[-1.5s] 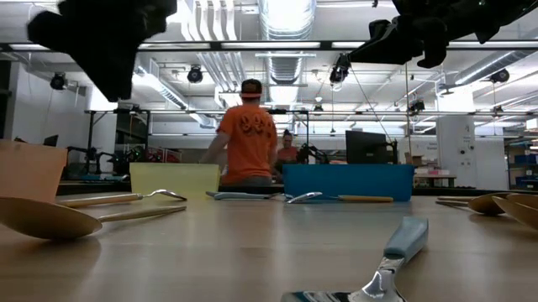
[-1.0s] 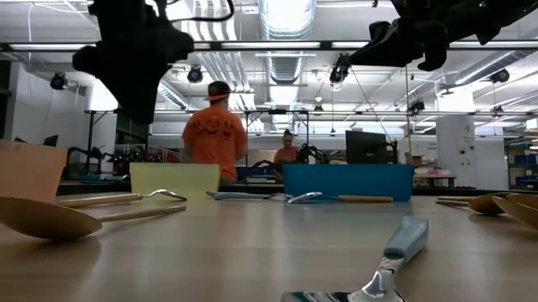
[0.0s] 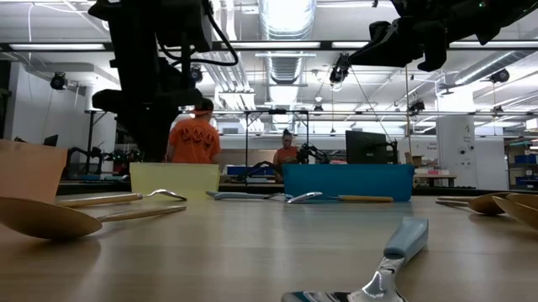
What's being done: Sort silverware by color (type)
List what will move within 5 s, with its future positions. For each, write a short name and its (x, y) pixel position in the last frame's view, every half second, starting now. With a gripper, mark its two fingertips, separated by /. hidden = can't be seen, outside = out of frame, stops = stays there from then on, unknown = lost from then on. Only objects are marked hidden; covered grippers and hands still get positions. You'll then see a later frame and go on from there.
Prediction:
wooden-handled steel spoon: (123, 199) (123, 199) (123, 199) (123, 199) (123, 199) (123, 199) (123, 199) (127, 199) (143, 186) (230, 101) (278, 49)
robot's left gripper: (152, 158)/(159, 159) (156, 158)/(162, 158) (152, 158)/(165, 159) (149, 179)/(166, 179) (143, 194)/(160, 194) (145, 194)/(158, 195) (143, 203)/(154, 205) (153, 201)/(155, 201) (171, 186)/(171, 186) (260, 86)/(260, 86) outside
robot's right gripper: (349, 62)/(348, 61) (349, 62)/(348, 61) (349, 62)/(348, 61) (349, 62)/(348, 61) (349, 62)/(348, 61) (349, 62)/(348, 61) (349, 62)/(348, 61) (349, 62)/(348, 62) (350, 63)/(348, 63) (351, 61)/(349, 61) outside

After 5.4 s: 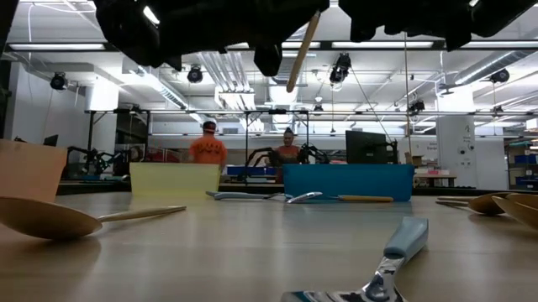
wooden-handled steel spoon: (308, 39) (319, 44) (349, 47) (357, 50) (358, 65) (352, 102) (342, 104) (340, 91) (338, 91) (335, 91) (333, 93)
robot's left gripper: (325, 0)/outside (332, 6)/(332, 6) outside (360, 6)/(360, 6) (358, 20)/(357, 8) (331, 69)/(333, 57) (317, 82)/(324, 75) (318, 85)/(328, 76) (329, 90)/(339, 80) (347, 94)/(355, 86) (348, 93)/(349, 92)
robot's right gripper: outside/(337, 2) outside outside outside outside (326, 40)/(325, 40) (325, 51)/(325, 51) (329, 39)/(329, 39) (328, 37)/(328, 37) (328, 38)/(328, 38) (328, 42)/(328, 42)

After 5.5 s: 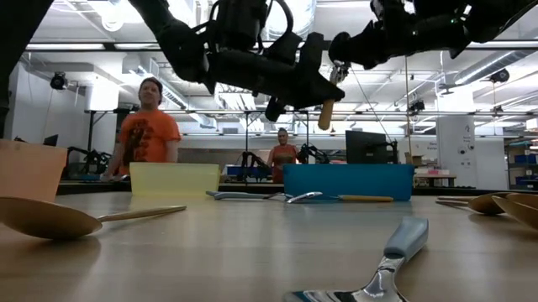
wooden-handled steel spoon: (331, 95) (306, 96) (282, 89) (268, 79) (265, 79) (265, 78) (272, 78) (296, 92) (340, 128) (344, 148) (347, 168)
robot's left gripper: (340, 94)/(341, 93) (312, 108)/(313, 107) (277, 99)/(277, 97) (266, 91)/(267, 89) (263, 89)/(264, 87) (263, 87)/(263, 85) (262, 80)/(264, 72) (250, 45)/(251, 33) (258, 26)/(258, 18) (252, 35)/(254, 29) (251, 31)/(254, 25)
robot's right gripper: (328, 54)/(328, 57) (329, 57)/(329, 60) (330, 48)/(326, 49) (306, 19)/(301, 14) (281, 86)/(273, 76) (277, 88)/(272, 84) (276, 84)/(275, 83) (304, 97)/(303, 96) (331, 135)/(331, 135) (345, 170)/(345, 170) (346, 182)/(346, 182)

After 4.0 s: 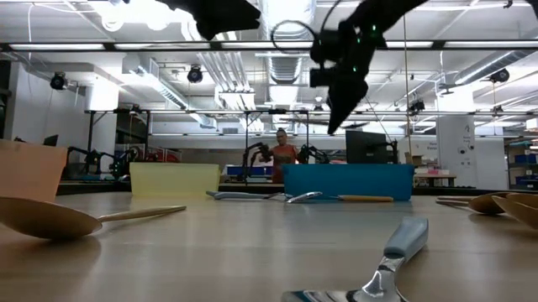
wooden-handled steel spoon: (340, 128) (344, 148) (347, 168) (349, 182) (349, 187) (349, 191) hidden hidden hidden hidden hidden
robot's left gripper: (258, 26)/(258, 18) (252, 35)/(254, 29) (251, 31)/(254, 25) (251, 34)/(253, 28) (251, 34)/(253, 29) (251, 35)/(253, 29) (251, 35)/(253, 29) (251, 35)/(253, 29) (246, 50)/(250, 39) (245, 49)/(247, 33) (244, 50)/(245, 29)
robot's right gripper: (331, 135)/(331, 135) (345, 170)/(345, 170) (346, 182)/(346, 182) (345, 182)/(345, 182) (342, 193)/(342, 193) (342, 193)/(342, 193) (342, 193)/(342, 193) (345, 192)/(344, 191) (331, 154)/(331, 154) (324, 112)/(324, 112) (336, 101)/(335, 102)

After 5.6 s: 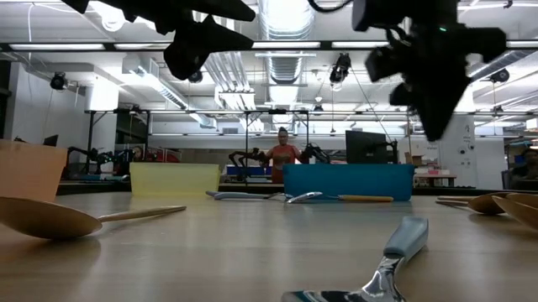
gold spoon: (481, 204) (481, 204) (481, 204) (481, 204) (465, 202) (427, 164) (358, 105) (289, 47) (245, 58) (220, 92) (231, 110)
robot's left gripper: (249, 42)/(250, 19) (255, 30)/(255, 6) (259, 19)/outside (260, 20)/outside (262, 15)/outside (265, 4)/outside (265, 4)/outside outside outside outside (171, 23)/(175, 20)
robot's right gripper: (443, 142)/(440, 143) (496, 181)/(483, 180) (481, 194)/(452, 189) (485, 217)/(461, 214) (477, 224)/(475, 224) (431, 174)/(431, 174) (351, 47)/(350, 47) (283, 1)/(283, 1) (237, 49)/(237, 49) (217, 89)/(217, 89) (231, 110)/(231, 109)

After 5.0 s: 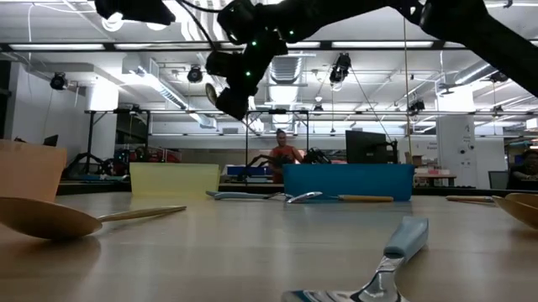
gold spoon: (231, 110) (261, 86) (263, 68) (261, 61) (259, 59) (260, 57) (261, 51) (217, 80) (204, 110) (198, 126) (193, 138)
robot's left gripper: (171, 23)/(175, 20) (190, 43)/(197, 37) (216, 33)/(224, 22) (228, 42)/(240, 34) (231, 40)/(236, 36) (231, 42)/(231, 41) (230, 40)/(231, 40) (210, 72)/(210, 72) (194, 101)/(194, 100) (182, 120)/(183, 120) (178, 126)/(179, 126)
robot's right gripper: (231, 110)/(231, 109) (258, 83)/(258, 83) (258, 63)/(258, 63) (257, 59)/(257, 59) (253, 56)/(253, 56) (251, 58)/(251, 57) (250, 61)/(252, 54) (269, 44)/(271, 38) (281, 31)/(282, 33) (292, 46)/(294, 47) (315, 67)/(315, 68)

